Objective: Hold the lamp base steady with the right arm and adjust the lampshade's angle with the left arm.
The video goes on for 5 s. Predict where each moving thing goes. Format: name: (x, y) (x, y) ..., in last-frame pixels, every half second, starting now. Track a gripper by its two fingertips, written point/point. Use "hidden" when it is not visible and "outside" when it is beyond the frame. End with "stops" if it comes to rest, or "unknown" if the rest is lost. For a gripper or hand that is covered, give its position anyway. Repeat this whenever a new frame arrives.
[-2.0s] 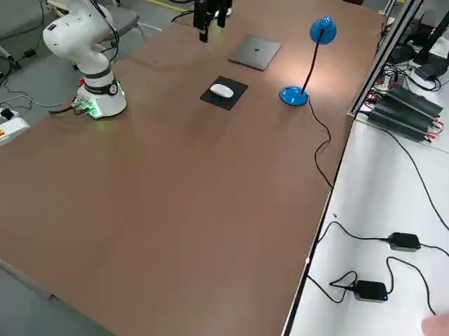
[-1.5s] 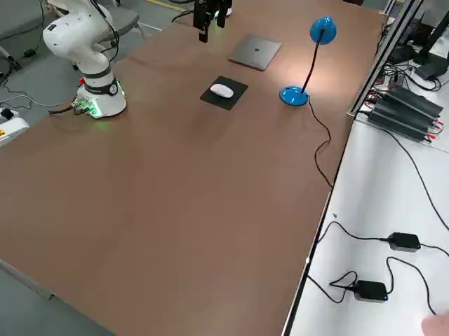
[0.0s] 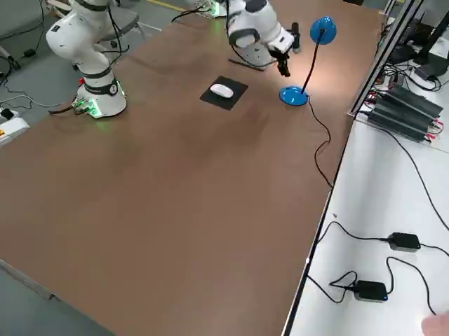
robot's left gripper: outside outside outside/(341, 2) (318, 4)/(337, 8) (322, 7)/(342, 10) (318, 13)/(339, 16) (319, 13)/(339, 17) (318, 15)/(338, 19) (318, 17)/(339, 21) (316, 24)/(335, 28) (314, 24)/(334, 28)
robot's right gripper: (288, 76)/(287, 60) (300, 83)/(297, 69) (305, 92)/(302, 78) (306, 95)/(304, 86) (306, 92)/(304, 87) (306, 94)/(305, 89) stops

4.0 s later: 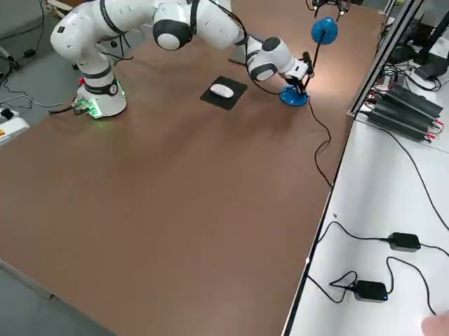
robot's left gripper: (318, 17)/(339, 21) (316, 24)/(335, 28) (314, 24)/(334, 28) (314, 26)/(333, 30) (315, 27)/(332, 31) (316, 28)/(332, 32) stops

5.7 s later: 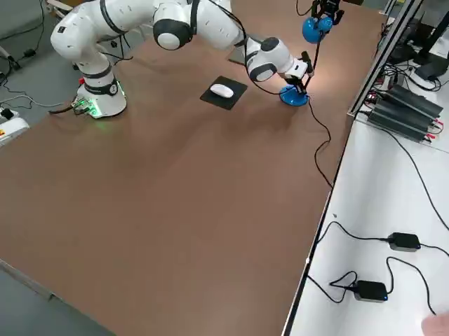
robot's left gripper: (318, 29)/(329, 33) (317, 29)/(328, 34) (317, 30)/(327, 34) (316, 30)/(326, 34) (311, 32)/(320, 36) (311, 32)/(320, 36) (312, 23)/(328, 30) outside outside outside outside
robot's right gripper: (306, 93)/(305, 91) (306, 93)/(305, 91) (306, 93)/(305, 91) (306, 93)/(305, 91) (306, 93)/(305, 91) (306, 93)/(305, 91) (306, 93)/(305, 91) (307, 96)/(305, 91) (307, 96)/(305, 90) (308, 97)/(305, 87) (310, 94)/(306, 80)

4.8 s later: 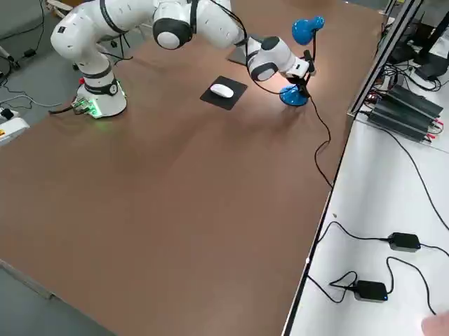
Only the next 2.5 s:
robot's right gripper: (309, 96)/(306, 84) (308, 90)/(303, 77) (294, 84)/(290, 71) (259, 55)/(265, 40) (211, 42)/(228, 27) (204, 44)/(222, 32)

